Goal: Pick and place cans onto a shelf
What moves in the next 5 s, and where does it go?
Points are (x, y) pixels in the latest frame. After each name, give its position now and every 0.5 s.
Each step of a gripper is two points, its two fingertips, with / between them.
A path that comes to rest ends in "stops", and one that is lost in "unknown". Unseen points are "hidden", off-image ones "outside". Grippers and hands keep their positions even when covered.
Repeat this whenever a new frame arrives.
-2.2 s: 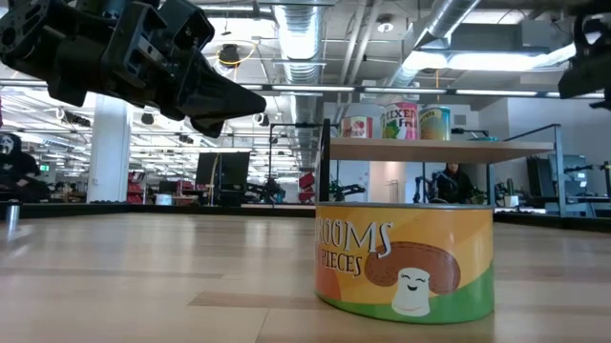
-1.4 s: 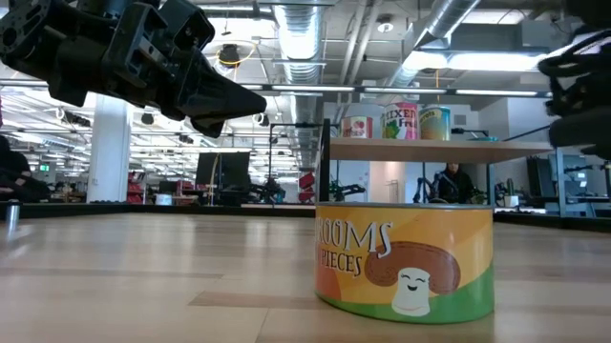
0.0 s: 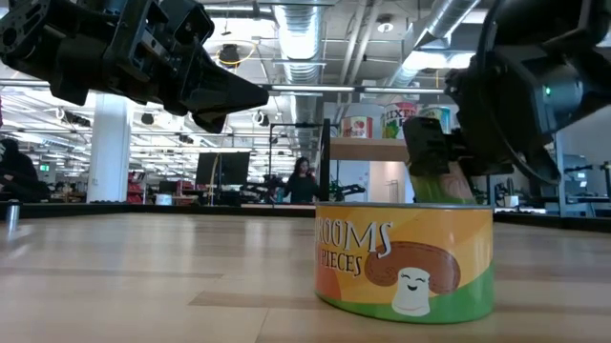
green orange-labelled can: (442, 182) (439, 181) (443, 187) (452, 177) (426, 189) (423, 190) (411, 188) (415, 188) (416, 189) (422, 173) (435, 134)
robot's left gripper: (266, 98)/(266, 98) (266, 99)/(266, 98) (266, 100)/(266, 100) (265, 104)/(265, 104) (264, 107)/(264, 106) (264, 106)/(264, 106) (264, 107)/(264, 107) stops
robot's right gripper: (416, 179)/(452, 178) (413, 183)/(452, 181) (421, 189)/(461, 186) (425, 168)/(462, 166) (406, 191)/(444, 187) (404, 209)/(445, 203) (388, 191)/(427, 183) (407, 158)/(432, 141) (439, 158)/(426, 148) (425, 158)/(422, 157) (418, 139)/(418, 139)

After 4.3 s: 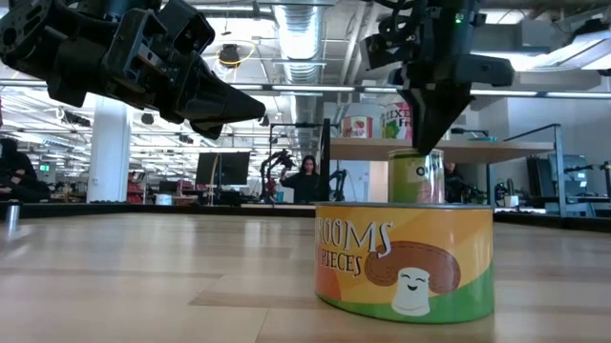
green orange-labelled can: (416, 189) (430, 150) (443, 111) (447, 92) (438, 104) (446, 116) stops
robot's left gripper: (262, 112)/(262, 112) (262, 112)/(262, 112) (263, 111)/(263, 111) (263, 110)/(263, 110) (263, 111)/(263, 111) (263, 111)/(263, 111) (263, 110)/(263, 110) (263, 110)/(263, 110) (263, 102)/(263, 102) stops
robot's right gripper: (427, 157)/(421, 154) (424, 155)/(423, 154) (436, 121)/(436, 121) (444, 50)/(444, 50) (442, 77)/(442, 77) (448, 91)/(448, 91) (449, 97)/(449, 97) (450, 98)/(449, 97) (438, 74)/(438, 73) (401, 64)/(401, 64) (450, 86)/(430, 95)

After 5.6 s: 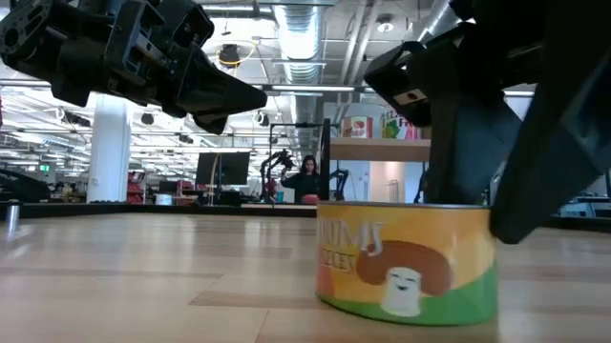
short yellow mushroom can: (407, 262) (450, 176) (494, 91) (516, 108) (507, 131) (504, 137) stops
robot's right gripper: (521, 263)/(452, 246) (459, 158)/(456, 158) (491, 81)/(491, 81) (501, 101)/(501, 101) (490, 126)/(490, 126) (484, 132)/(489, 131) (489, 114)/(495, 113) (501, 120)/(501, 120) (492, 129)/(493, 129) (490, 124)/(490, 124) (463, 77)/(463, 77)

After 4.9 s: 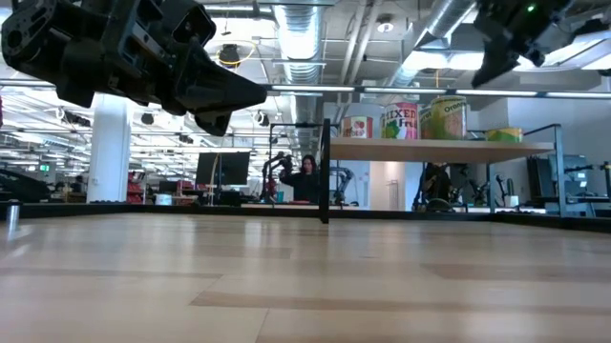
robot's left gripper: (265, 97)/(265, 97) (271, 98)/(271, 98) (273, 103)/(273, 103) (276, 111)/(276, 111) (275, 114)/(275, 113) (239, 98)/(239, 98) (201, 111)/(201, 111) (174, 107)/(174, 106) (161, 87)/(161, 87) stops
robot's right gripper: (472, 86)/(472, 86) (446, 46)/(445, 47) (453, 62)/(452, 62) (464, 69)/(464, 70) (472, 80)/(472, 80) (477, 84)/(477, 84) (481, 83)/(481, 83) (477, 88)/(477, 88) (467, 105)/(467, 105) (464, 117)/(464, 119) (464, 117)/(464, 119)

